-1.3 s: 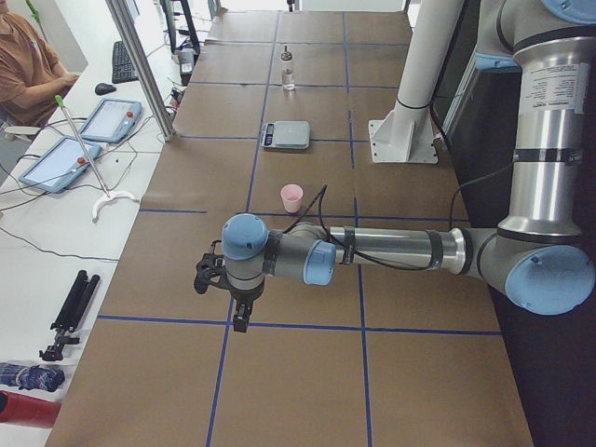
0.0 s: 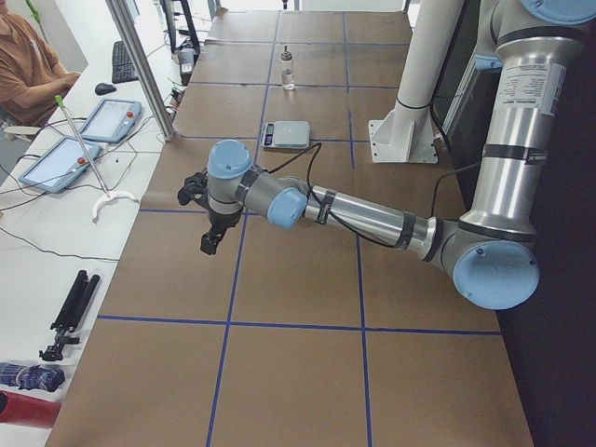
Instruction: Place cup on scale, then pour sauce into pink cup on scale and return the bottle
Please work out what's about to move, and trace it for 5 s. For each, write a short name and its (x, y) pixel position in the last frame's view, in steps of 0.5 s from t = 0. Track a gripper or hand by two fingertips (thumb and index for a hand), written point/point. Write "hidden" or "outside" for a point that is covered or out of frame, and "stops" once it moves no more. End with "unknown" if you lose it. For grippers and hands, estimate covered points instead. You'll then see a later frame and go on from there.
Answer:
robot's left gripper: (213, 249)/(232, 225) (232, 213)/(247, 191) (263, 195)/(269, 173) (276, 201)/(278, 180) (282, 209)/(284, 189) (288, 210)/(290, 190) (288, 213)/(290, 193) (290, 213)/(292, 193) (293, 213)/(296, 194) (296, 210)/(297, 199) (300, 201)/(300, 200)

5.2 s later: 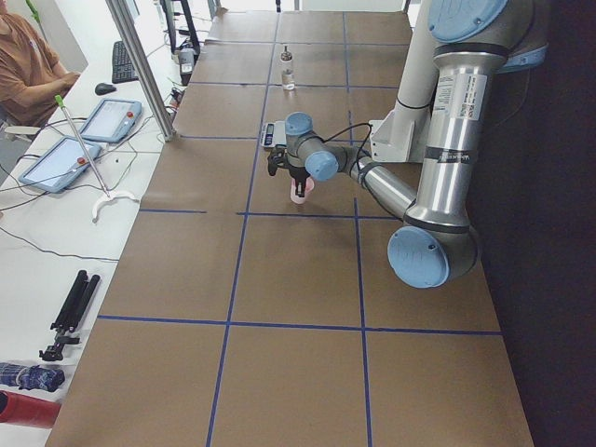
pink cup: (301, 190) (298, 166) (296, 143) (294, 123) (290, 119) (287, 116) (287, 117) (288, 121) stops
robot's left gripper: (302, 197)/(302, 196) (305, 173)/(305, 172) (303, 145)/(303, 144) (297, 123)/(296, 122) (288, 113)/(288, 112) (291, 115)/(291, 114) (296, 122)/(295, 121) (296, 122)/(295, 122) (296, 125)/(295, 124) (299, 128)/(292, 118) (302, 124)/(293, 109)

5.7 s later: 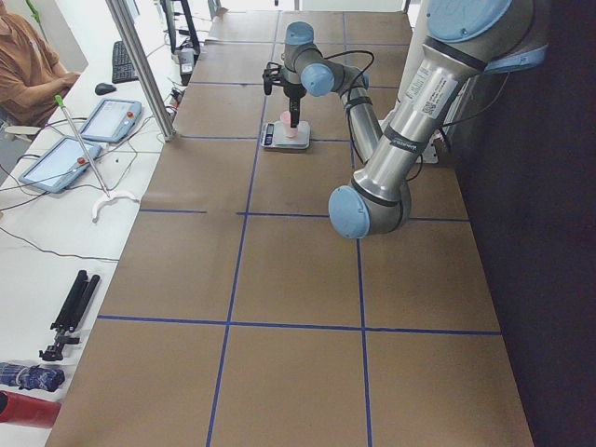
person's hand: (76, 75)/(81, 75) (76, 75)/(81, 75) (76, 75)/(81, 75) (76, 75)/(81, 75) (76, 75)/(81, 75) (76, 75)/(81, 75) (76, 75)/(81, 75) (76, 75)/(81, 75) (85, 76)/(91, 77) (93, 78)/(100, 78) (101, 82)/(109, 82)
robot's left gripper: (292, 128)/(292, 110) (255, 149)/(264, 132) (231, 170)/(243, 153) (227, 180)/(240, 162) (233, 202)/(244, 183) (233, 211)/(245, 192) stops
robot's right gripper: (277, 6)/outside (273, 12)/(274, 4) (275, 8)/(277, 2) (288, 20)/(291, 12) (300, 28)/(303, 21) (306, 38)/(308, 30) (310, 46)/(312, 37) (308, 50)/(309, 41) (306, 59)/(307, 50) (306, 67)/(306, 58) (305, 70)/(305, 61)

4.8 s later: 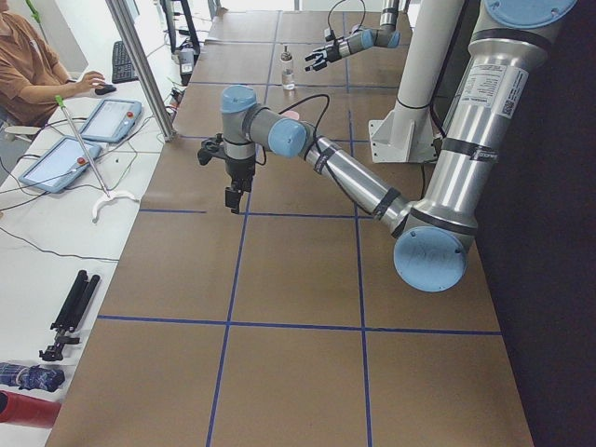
person's hand: (98, 79)/(105, 79) (104, 84)/(112, 86) stops
robot's right gripper: (305, 69)/(305, 59) (305, 73)/(304, 63) (302, 74)/(302, 64) (298, 71)/(298, 60) (291, 73)/(292, 62) (288, 73)/(289, 61) (286, 73)/(288, 62) (284, 75)/(286, 64) stops

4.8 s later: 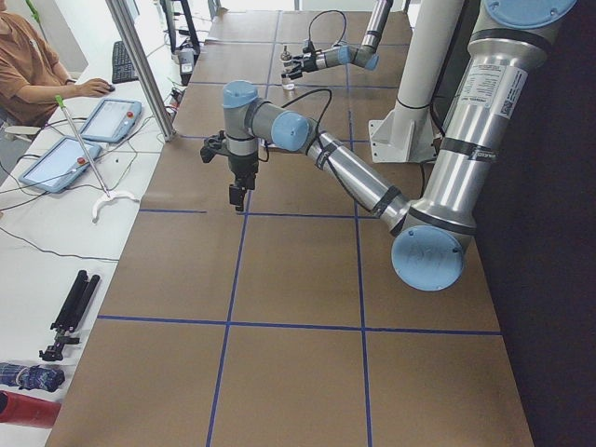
clear glass sauce bottle: (288, 70) (286, 66) (285, 63) (283, 59) (281, 51) (279, 49) (277, 54) (276, 58) (276, 62) (276, 66) (278, 69)
robot's right gripper: (282, 75)/(284, 64) (280, 73)/(281, 66) (278, 68)/(278, 61) (277, 64)/(276, 55) (276, 56)/(273, 45) (273, 58)/(270, 45) (271, 64)/(268, 49) (269, 68)/(267, 53) (270, 74)/(268, 58) stops

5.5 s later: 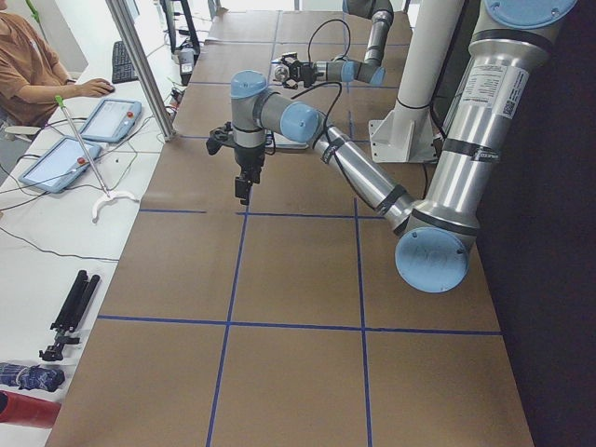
robot's left gripper: (245, 204)/(256, 184) (247, 207)/(257, 187) (247, 208)/(258, 188) (247, 209)/(258, 189) (248, 212)/(259, 192) (248, 218)/(261, 198) (249, 223)/(262, 203) stops

